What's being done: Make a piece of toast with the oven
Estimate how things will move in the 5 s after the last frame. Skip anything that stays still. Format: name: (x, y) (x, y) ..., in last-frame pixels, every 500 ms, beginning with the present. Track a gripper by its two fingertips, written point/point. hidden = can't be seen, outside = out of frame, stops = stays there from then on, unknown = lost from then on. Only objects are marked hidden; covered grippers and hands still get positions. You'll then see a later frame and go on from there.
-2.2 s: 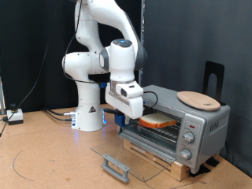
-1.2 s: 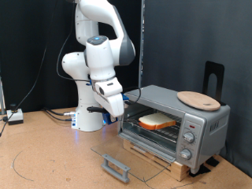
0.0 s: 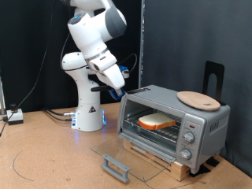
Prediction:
black spatula with blue grip block: (119, 92) (129, 88) (140, 84) (149, 83) (156, 86) (158, 86) stops
gripper: (119, 95)/(115, 93) (130, 89)/(125, 87) (143, 84)/(136, 82) (154, 84)/(147, 82) (162, 88)/(156, 86) (168, 88)/(156, 85) (168, 74)/(155, 73) (164, 70)/(152, 69) (150, 72)/(139, 72) (131, 77)/(121, 76) (129, 79)/(122, 76)

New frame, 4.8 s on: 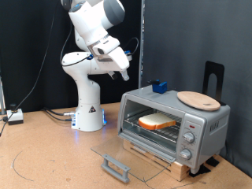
gripper: (126, 80)/(116, 79) (128, 80)/(128, 72) (125, 83)/(129, 70) (113, 90)/(120, 73) (105, 101)/(116, 84) (96, 112)/(109, 96) (86, 127)/(100, 110) (86, 129)/(98, 111) (76, 145)/(90, 127) (72, 158)/(85, 141) (89, 160)/(98, 141)

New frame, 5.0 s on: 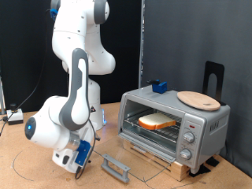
glass oven door with grey handle: (130, 157) (130, 156) (133, 145) (138, 137) (143, 131) (150, 126) stops
gripper: (89, 160)/(98, 141) (102, 148)/(107, 129) (105, 132)/(107, 112) (109, 123)/(110, 102) (117, 111)/(116, 92) (125, 106)/(126, 87) (121, 113)/(126, 95) (104, 121)/(113, 103) (113, 117)/(119, 98) (119, 119)/(122, 98) (124, 123)/(127, 101)

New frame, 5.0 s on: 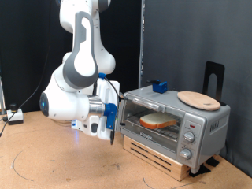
gripper: (124, 123)/(127, 101) (131, 136)/(133, 114) (135, 138)/(135, 115) (146, 148)/(145, 123) (148, 161)/(147, 136) (164, 169)/(163, 146) (179, 168)/(177, 145) (184, 167)/(182, 145) (184, 159)/(183, 152) (183, 156)/(182, 154) (182, 156)/(181, 154)

